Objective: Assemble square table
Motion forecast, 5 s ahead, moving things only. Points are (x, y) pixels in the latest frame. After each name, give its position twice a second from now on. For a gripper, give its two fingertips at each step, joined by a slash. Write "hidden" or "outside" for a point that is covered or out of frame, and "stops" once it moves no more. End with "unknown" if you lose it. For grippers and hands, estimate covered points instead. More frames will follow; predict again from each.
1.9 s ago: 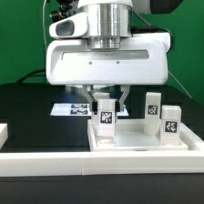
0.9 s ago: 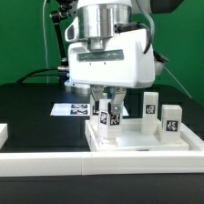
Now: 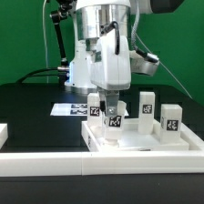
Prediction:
white table leg: (114, 122) (113, 121) (114, 122) (114, 122) (113, 122) (113, 121) (111, 122) (107, 123) (107, 123) (105, 123) (105, 123)
white table leg: (171, 124) (171, 124) (171, 124) (171, 124) (171, 124) (171, 124) (170, 125) (169, 126) (171, 127) (169, 128) (169, 128)
white table leg: (147, 113) (147, 113) (147, 113) (147, 113) (147, 113) (147, 113) (147, 113) (148, 114) (151, 115) stops
gripper: (106, 112)/(110, 115) (102, 111)/(124, 116) (96, 112)/(127, 115) (90, 114)/(128, 116) (92, 114)/(130, 115) (93, 114)/(129, 115) (102, 114)/(119, 115) (98, 115)/(113, 116) (100, 115)/(109, 117) (99, 115)/(102, 117) (100, 115)/(102, 118)

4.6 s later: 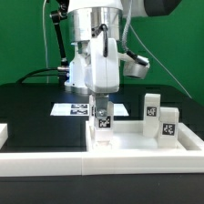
white table leg: (104, 123) (105, 123) (106, 123) (106, 123) (106, 123) (105, 123) (105, 123) (102, 124) (100, 124) stops
white square tabletop: (134, 138) (134, 138) (134, 138) (134, 138) (134, 138) (134, 138) (133, 138) (132, 138) (130, 138) stops
white table leg: (169, 128) (169, 128) (169, 127) (169, 127) (169, 127) (169, 127) (169, 128) (167, 128) (165, 128) stops
gripper: (99, 115)/(101, 117) (100, 114)/(104, 118) (96, 114)/(115, 118) (92, 112)/(124, 114) (89, 113)/(127, 114) (89, 113)/(124, 114) (98, 114)/(115, 114) (94, 114)/(108, 115) (95, 114)/(104, 116) (96, 114)/(98, 117) (98, 114)/(95, 118)

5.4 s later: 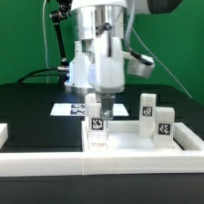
white table leg: (98, 125) (98, 125) (98, 125) (98, 125) (98, 125) (97, 125) (100, 125) (104, 126) stops
white square tabletop: (129, 138) (129, 138) (129, 138) (129, 138) (129, 138) (128, 138) (130, 138) (133, 138) stops
white table leg: (164, 128) (164, 128) (164, 128) (164, 128) (163, 128) (162, 128) (165, 128) (169, 127) stops
gripper: (101, 112)/(108, 118) (94, 113)/(116, 118) (83, 114)/(119, 117) (80, 114)/(118, 117) (90, 115)/(107, 116) (89, 115)/(105, 117) (94, 116)/(103, 118) (101, 115)/(103, 118) (104, 116)/(102, 118) (97, 113)/(107, 119) (91, 114)/(114, 118)

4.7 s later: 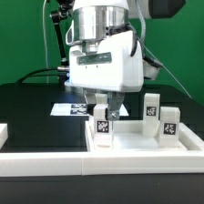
white table leg: (104, 127) (104, 127) (104, 127) (104, 127) (103, 127) (104, 127) (106, 127) (107, 127) (108, 127) stops
gripper: (94, 114)/(110, 119) (89, 113)/(119, 117) (85, 114)/(122, 117) (86, 115)/(124, 117) (95, 115)/(112, 117) (94, 115)/(110, 117) (98, 115)/(106, 117) (105, 115)/(105, 118) (108, 115)/(104, 118) (107, 114)/(105, 119) (96, 114)/(114, 119)

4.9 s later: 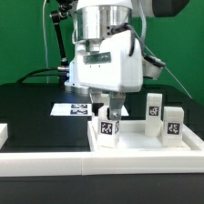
gripper: (98, 113)/(113, 119) (95, 114)/(123, 119) (93, 114)/(128, 119) (98, 115)/(119, 118) (101, 116)/(116, 118) (103, 116)/(112, 118) (106, 115)/(108, 118) (112, 116)/(106, 118) (113, 116)/(104, 118) (116, 115)/(100, 120) (107, 114)/(109, 120)

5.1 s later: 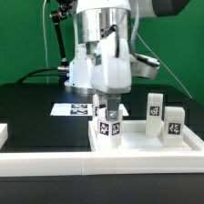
gripper: (106, 114)/(111, 120) (98, 112)/(124, 117) (91, 114)/(124, 119) (101, 116)/(115, 119) (102, 116)/(112, 120) (105, 116)/(106, 119) (116, 117)/(107, 119) (117, 117)/(107, 120) (115, 115)/(109, 122) (104, 114)/(116, 120) (97, 115)/(122, 121)

